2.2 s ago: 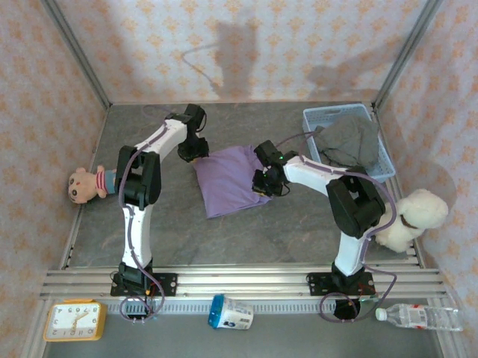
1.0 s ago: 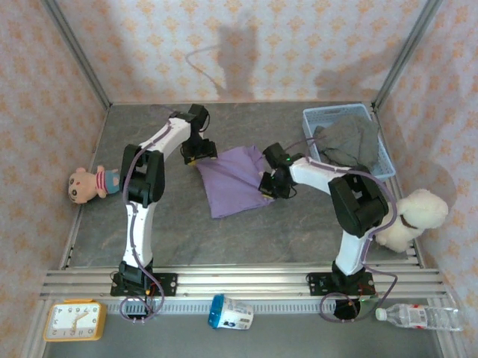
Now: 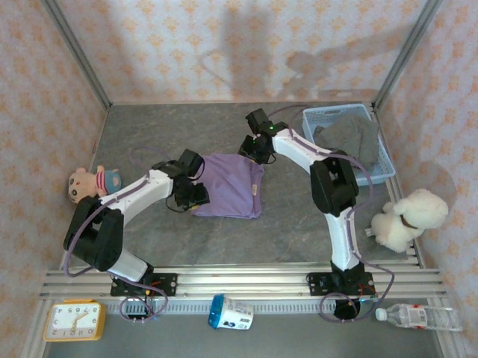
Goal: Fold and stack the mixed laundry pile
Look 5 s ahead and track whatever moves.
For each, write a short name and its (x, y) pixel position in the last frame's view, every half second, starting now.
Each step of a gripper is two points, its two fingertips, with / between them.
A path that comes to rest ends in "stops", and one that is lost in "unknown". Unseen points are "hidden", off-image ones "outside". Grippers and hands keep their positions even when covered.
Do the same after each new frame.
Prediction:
purple folded garment: (228, 186) (229, 186) (237, 193) (237, 194) (237, 194) (237, 194) (236, 198) (236, 199) (237, 199) (230, 187) (184, 156)
robot's left gripper: (197, 205)/(205, 202) (193, 214)/(200, 212) (194, 213)/(201, 210) (193, 202)/(206, 198) (214, 174)/(224, 170) (219, 176)/(228, 174) (221, 180)/(233, 177) (217, 174)/(237, 171) (225, 198)/(247, 197) (217, 188)/(238, 187) (171, 158)/(190, 155)
robot's right gripper: (243, 155)/(251, 159) (249, 162)/(249, 162) (274, 181)/(274, 181) (273, 174)/(280, 179) (251, 200)/(261, 202) (256, 205)/(256, 205) (261, 214)/(261, 214) (268, 194)/(282, 202) (294, 146)/(316, 163) (313, 139)/(333, 158) (325, 139)/(341, 159)

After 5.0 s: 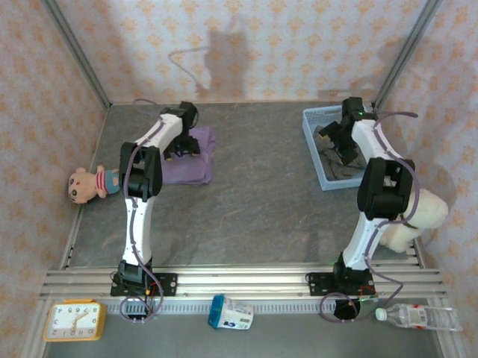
purple folded garment: (184, 156) (165, 148) (157, 145) stops
grey drawstring shorts: (348, 146) (346, 144) (339, 124) (294, 120) (260, 130) (247, 138) (234, 146) (229, 180) (228, 188) stops
light blue plastic basket: (348, 146) (348, 146) (348, 146) (341, 147) (334, 148) (332, 148) (329, 148) (329, 148) (342, 141) (353, 135) (353, 135)
robot's left gripper: (171, 158)/(191, 155) (143, 149)/(163, 141) (151, 129)/(171, 116) (167, 129)/(187, 116) (160, 149)/(181, 132) (171, 166)/(194, 150) (158, 163)/(180, 145) (159, 179)/(181, 161) (185, 196)/(204, 179) (194, 191)/(213, 175) (209, 189)/(217, 183)
robot's right gripper: (325, 139)/(341, 159) (329, 144)/(333, 152) (340, 106)/(340, 106) (268, 87)/(269, 87) (248, 176)/(248, 177) (278, 115)/(279, 115) (234, 99)/(235, 99) (261, 169)/(273, 173) (276, 154)/(287, 157) (292, 127)/(303, 132) (214, 147)/(227, 150)

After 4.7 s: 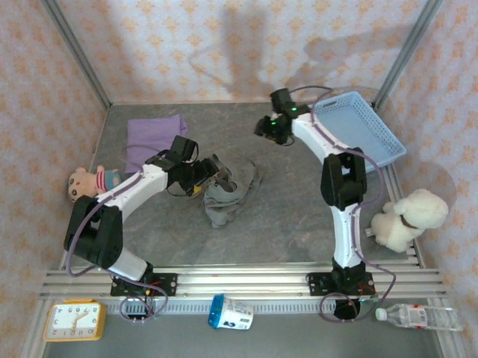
grey drawstring shorts: (228, 188) (229, 188) (229, 191) (233, 133) (243, 145) (248, 169) (253, 169) (258, 169) (261, 169) (258, 168) (259, 159)
robot's left gripper: (201, 186)/(216, 173) (206, 199)/(212, 195) (206, 199)/(206, 199) (203, 112)/(203, 112) (195, 156)/(195, 156) (182, 201)/(197, 190) (205, 194)/(215, 190) (238, 217)/(249, 214) (247, 184)/(263, 179) (202, 175)/(217, 170) (208, 197)/(221, 194)
robot's right gripper: (259, 134)/(270, 139) (212, 150)/(226, 153) (227, 162)/(227, 162) (256, 89)/(256, 89) (286, 123)/(286, 124) (297, 178)/(307, 186) (285, 184)/(291, 189) (305, 187)/(310, 193) (299, 151)/(306, 157) (284, 190)/(293, 196) (296, 167)/(304, 172)

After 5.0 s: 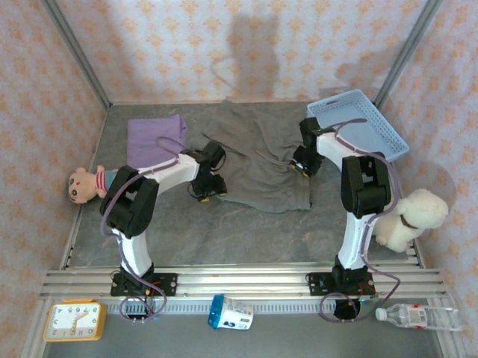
grey drawstring shorts: (259, 159) (258, 159) (258, 159) (260, 157) (259, 157) (258, 157) (257, 158) (254, 163) (254, 163) (253, 163) (250, 172)
robot's left gripper: (208, 197)/(221, 193) (186, 187)/(202, 180) (199, 177)/(203, 176) (212, 143)/(216, 142) (197, 158)/(211, 155) (193, 172)/(202, 169) (197, 182)/(198, 181) (180, 207)/(195, 200) (182, 199)/(194, 192) (192, 195)/(194, 193) (185, 207)/(185, 207)
robot's right gripper: (296, 167)/(304, 173) (296, 167)/(308, 174) (295, 199)/(305, 206) (298, 192)/(307, 198) (298, 191)/(307, 198) (299, 193)/(307, 199) (305, 196)/(314, 202) (308, 197)/(319, 206) (299, 203)/(309, 211) (302, 204)/(307, 208) (307, 220)/(307, 220)

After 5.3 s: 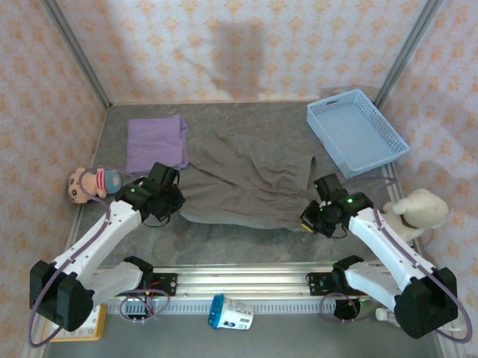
grey drawstring shorts: (246, 183) (250, 164) (255, 162) (258, 163) (259, 176) (259, 193) (259, 193) (259, 193) (257, 193) (254, 191) (253, 190)
robot's left gripper: (177, 203)/(177, 203) (187, 143)/(187, 143) (196, 128)/(212, 118) (208, 150)/(221, 143) (211, 175)/(225, 170) (210, 198)/(228, 191) (202, 174)/(219, 166) (210, 169)/(215, 167) (200, 174)/(200, 174) (200, 160)/(203, 159) (186, 159)/(202, 152)
robot's right gripper: (306, 225)/(306, 225) (307, 180)/(307, 180) (312, 126)/(319, 140) (285, 160)/(292, 166) (291, 185)/(298, 191) (295, 188)/(306, 196) (307, 176)/(318, 186) (311, 181)/(321, 188) (311, 180)/(321, 188) stops

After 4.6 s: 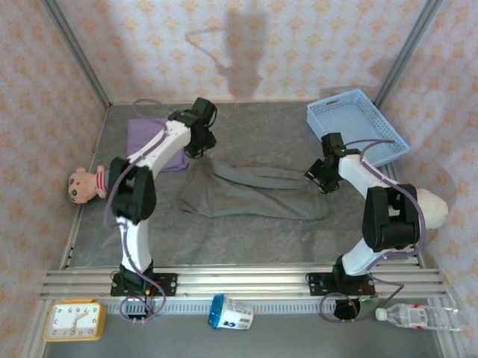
robot's left gripper: (198, 151)/(206, 147) (184, 162)/(199, 156) (179, 202)/(190, 197) (181, 194)/(190, 190) (183, 192)/(183, 192) (171, 212)/(181, 206) (207, 180)/(213, 177) (208, 202)/(214, 200) (205, 207)/(210, 206) (211, 191)/(221, 189) (215, 187)/(229, 182)
robot's right gripper: (310, 179)/(320, 187) (310, 175)/(320, 183) (309, 177)/(318, 185) (308, 179)/(317, 186) (309, 180)/(317, 187) (308, 181)/(316, 188) (296, 176)/(302, 180) (260, 181)/(266, 184) (264, 154)/(269, 157) (270, 154)/(287, 163) (303, 186)/(324, 202)

